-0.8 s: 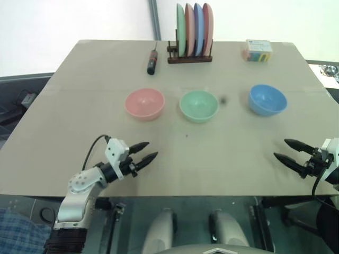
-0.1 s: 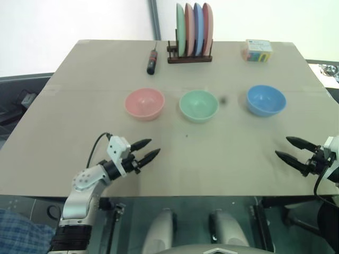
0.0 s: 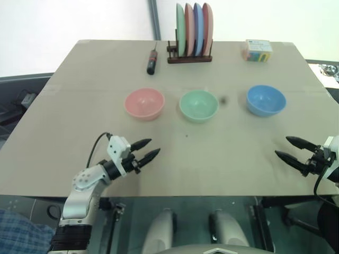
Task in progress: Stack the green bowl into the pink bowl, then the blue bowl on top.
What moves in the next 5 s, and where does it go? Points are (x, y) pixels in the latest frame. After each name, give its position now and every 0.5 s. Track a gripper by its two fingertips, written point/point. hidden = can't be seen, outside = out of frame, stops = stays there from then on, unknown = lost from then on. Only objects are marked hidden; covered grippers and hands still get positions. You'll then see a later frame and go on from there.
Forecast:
pink bowl: (145, 104) (145, 103) (146, 102) (147, 101) (147, 101) (145, 100) (166, 102) (197, 121) (195, 142) (195, 144) (193, 145)
green bowl: (199, 106) (199, 106) (199, 106) (199, 106) (199, 106) (199, 106) (204, 107) (210, 108) (208, 107) (206, 107) (203, 107)
left gripper: (152, 139)/(160, 149) (152, 124)/(161, 134) (151, 109)/(162, 120) (152, 95)/(166, 105) (153, 94)/(170, 105) (150, 106)/(162, 114) (173, 116)/(178, 121) (200, 138)/(201, 146) (198, 139)/(198, 156) (178, 113)/(184, 139) (143, 118)/(151, 140)
right gripper: (286, 137)/(274, 151) (279, 133)/(269, 149) (273, 129)/(264, 146) (269, 126)/(260, 145) (273, 128)/(263, 146) (274, 129)/(264, 147) (274, 130)/(265, 148) (274, 131)/(264, 149) (274, 130)/(264, 148) (265, 118)/(256, 137) (241, 101)/(236, 121)

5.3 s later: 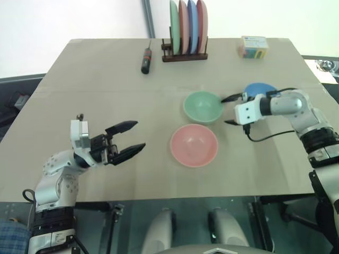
green bowl: (203, 107) (204, 104) (204, 100) (204, 87) (199, 118) (195, 142) stops
blue bowl: (261, 98) (261, 98) (261, 98) (261, 98) (263, 98) (264, 98) (262, 97) (257, 94) (227, 97) (201, 138) (199, 139)
left gripper: (138, 122)/(146, 143) (134, 122)/(143, 143) (129, 121)/(139, 142) (127, 119)/(139, 141) (135, 112)/(146, 133) (144, 105)/(153, 125) (153, 100)/(162, 123) (152, 103)/(160, 126) (151, 112)/(157, 134) (148, 124)/(152, 146) (141, 137)/(149, 157)
right gripper: (221, 101)/(224, 121) (216, 109)/(220, 123) (212, 112)/(215, 120) (208, 110)/(210, 112) (215, 106)/(218, 119) (228, 104)/(229, 123) (254, 105)/(249, 116) (249, 105)/(245, 111) (222, 113)/(222, 122) (217, 132)/(219, 150) (260, 130)/(254, 148)

